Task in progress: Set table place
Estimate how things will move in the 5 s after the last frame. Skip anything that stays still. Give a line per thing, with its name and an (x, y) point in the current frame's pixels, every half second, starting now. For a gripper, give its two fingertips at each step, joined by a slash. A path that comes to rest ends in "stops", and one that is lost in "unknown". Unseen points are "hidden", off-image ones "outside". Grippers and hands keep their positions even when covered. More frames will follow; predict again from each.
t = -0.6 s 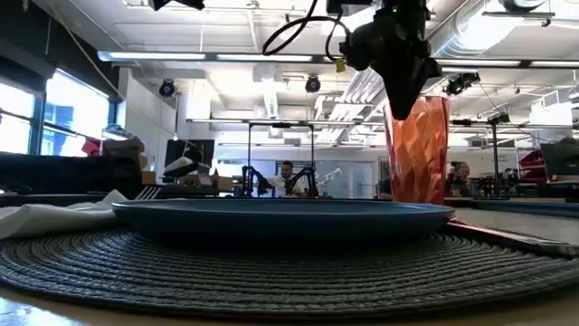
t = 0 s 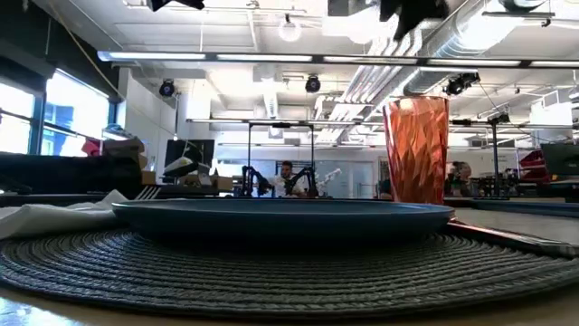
left gripper: (201, 10)/(204, 6) (201, 10)/(205, 7) (201, 11)/(205, 7) (202, 11)/(206, 7) (203, 9)/(206, 6) (185, 16)/(187, 12) (155, 39)/(156, 34) (148, 68)/(149, 63) (141, 98)/(142, 92) (151, 83)/(149, 74) (150, 82)/(148, 73)
right gripper: (395, 40)/(399, 40) (433, 28)/(435, 26) (472, 15)/(471, 12) (493, 23)/(491, 18) (462, 80)/(462, 72) (459, 83)/(460, 76) stops

